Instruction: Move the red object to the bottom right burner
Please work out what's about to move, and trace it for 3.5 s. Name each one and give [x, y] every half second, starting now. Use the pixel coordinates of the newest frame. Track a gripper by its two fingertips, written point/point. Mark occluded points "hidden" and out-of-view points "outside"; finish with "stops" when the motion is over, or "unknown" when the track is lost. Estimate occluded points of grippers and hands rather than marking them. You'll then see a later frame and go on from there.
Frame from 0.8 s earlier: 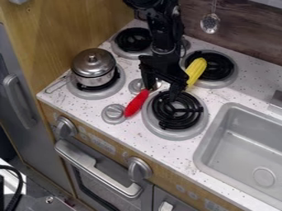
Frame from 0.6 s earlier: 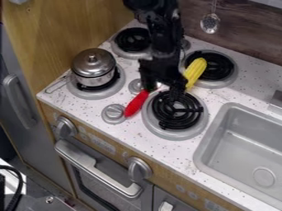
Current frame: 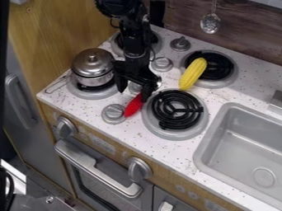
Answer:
red-handled metal spoon: [141, 98] [141, 97] [140, 98] [142, 101] [174, 105] [192, 112] [190, 115] [181, 110]
black robot gripper: [121, 92]/[144, 102] [119, 97]/[141, 105] [124, 104]/[139, 110] [131, 109]/[140, 114] [163, 112]/[172, 116] [180, 119]/[189, 124] [179, 123]/[187, 128] [169, 116]/[179, 122]

